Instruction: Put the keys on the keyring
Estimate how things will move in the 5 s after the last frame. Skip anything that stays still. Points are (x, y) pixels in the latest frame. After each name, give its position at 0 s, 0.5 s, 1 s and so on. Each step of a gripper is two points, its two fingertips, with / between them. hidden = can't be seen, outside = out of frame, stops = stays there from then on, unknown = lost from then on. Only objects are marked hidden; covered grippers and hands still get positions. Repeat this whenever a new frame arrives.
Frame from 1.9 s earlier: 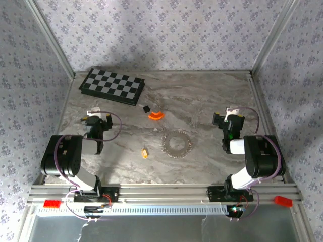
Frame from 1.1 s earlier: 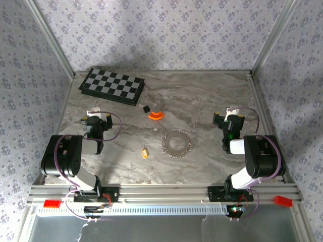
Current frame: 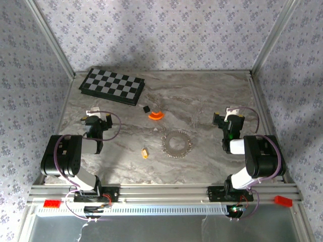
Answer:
robot's left gripper: (88, 118)/(105, 115) (88, 117)/(105, 114) (86, 112)/(105, 109) (93, 113)/(112, 110) (114, 125)/(131, 123) (135, 140)/(151, 143) (144, 145)/(156, 148) (149, 138)/(158, 140) stops
robot's right gripper: (219, 113)/(237, 116) (220, 112)/(238, 115) (221, 109)/(240, 112) (218, 108)/(237, 113) (203, 124)/(222, 126) (189, 141)/(207, 139) (186, 146)/(204, 143) (185, 147)/(200, 145) (172, 138)/(183, 137) (168, 134)/(174, 133) (165, 134)/(170, 134)

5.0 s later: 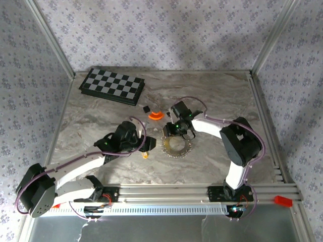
metal keyring disc with small rings: (177, 144) (177, 144) (176, 144) (176, 144) (176, 144) (175, 144) (176, 145) (179, 151) (181, 156) (180, 162) (178, 169)
robot's left gripper: (148, 138)/(156, 140) (148, 139)/(156, 141) (149, 139)/(156, 141) (148, 139)/(156, 141) (148, 139)/(155, 141) (148, 138)/(155, 140) (149, 139)/(156, 142) (155, 143)/(159, 148) (162, 150)/(163, 156) (169, 157)/(169, 161) (173, 158)/(173, 162)
robot's right gripper: (165, 134)/(170, 134) (166, 135)/(169, 135) (165, 135)/(168, 135) (165, 135)/(167, 135) (165, 135)/(167, 135) (165, 135)/(166, 135) (165, 135)/(165, 135) (169, 139)/(169, 139) (175, 149)/(175, 149) (176, 159)/(176, 159) (177, 158)/(177, 158)

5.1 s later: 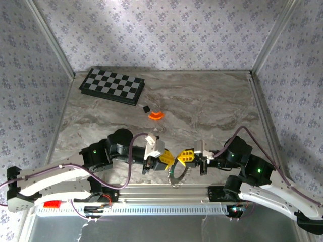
metal keyring disc with small rings: (178, 170) (177, 168) (177, 167) (175, 162) stops
robot's left gripper: (174, 159)/(174, 162) (173, 154)/(173, 156) (174, 155)/(175, 159) (174, 156)/(174, 160) (174, 156)/(174, 160) (176, 157)/(177, 160) (177, 152)/(178, 158) (177, 152)/(178, 156) (176, 151)/(177, 156) (176, 152)/(177, 156) (176, 154)/(176, 154)

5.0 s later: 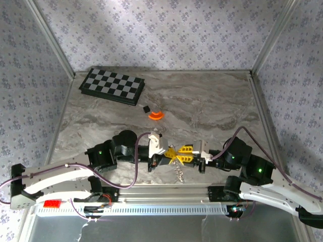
robot's left gripper: (176, 154)/(176, 154) (173, 153)/(173, 153) (173, 152)/(173, 152) (176, 152)/(176, 152) (177, 153)/(177, 153) (175, 147)/(176, 151) (173, 152)/(173, 155) (172, 155)/(172, 155) (174, 155)/(174, 155) (176, 154)/(176, 154) (175, 147)/(176, 155)
robot's right gripper: (176, 156)/(177, 152) (183, 159)/(185, 148) (181, 157)/(182, 150) (179, 157)/(180, 152) (177, 153)/(177, 153) (177, 150)/(177, 150) (173, 154)/(173, 154) (173, 156)/(174, 154) (178, 158)/(179, 149) (176, 155)/(176, 153) (176, 151)/(176, 150)

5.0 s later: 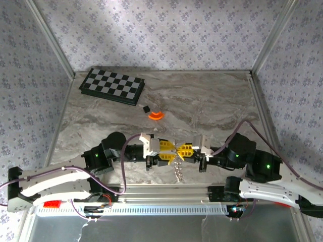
metal keyring disc with small rings: (177, 161) (171, 158) (171, 158) (170, 159) (168, 162) (163, 166) (161, 157) (151, 136) (134, 133) (122, 132) (116, 134)
robot's left gripper: (175, 148)/(176, 155) (171, 149)/(171, 154) (171, 152)/(171, 152) (171, 152)/(171, 152) (166, 157)/(166, 157) (162, 161)/(162, 161) (162, 146)/(162, 146) (143, 129)/(143, 130) (124, 127)/(124, 127) (114, 128)/(114, 128) (110, 128)/(110, 128)
robot's right gripper: (176, 151)/(176, 151) (174, 152)/(174, 152) (174, 153)/(174, 152) (179, 160)/(181, 144) (181, 154)/(188, 136) (179, 139)/(190, 124) (173, 132)/(184, 121) (162, 141)/(173, 132) (148, 151)/(158, 143) (140, 149)/(148, 142) (140, 150)/(146, 145)

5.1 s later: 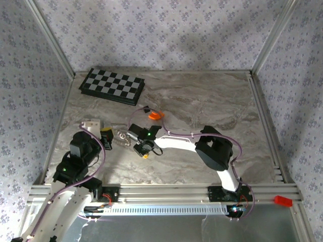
metal keyring disc with small rings: (116, 135) (111, 135) (111, 135) (113, 136) (114, 136) (115, 137) (116, 137) (123, 136) (129, 137) (132, 139) (133, 140)
key with yellow tag: (145, 153) (145, 153) (144, 152) (151, 151) (154, 151) (157, 152) (160, 152) stops
robot's left gripper: (110, 129)/(110, 129) (109, 129)/(109, 129) (108, 129)/(108, 129) (108, 129)/(108, 129) (109, 130)/(109, 130) (109, 130)/(109, 130) (112, 130)/(112, 130) (123, 130)/(123, 130) (127, 131)/(127, 131) stops
robot's right gripper: (141, 150)/(146, 145) (143, 149)/(148, 145) (143, 148)/(146, 146) (152, 147)/(154, 145) (161, 150)/(165, 147) (161, 149)/(168, 146) (163, 150)/(170, 147) (167, 148)/(175, 145) (162, 149)/(169, 145) (162, 152)/(166, 149) (164, 153)/(168, 151)

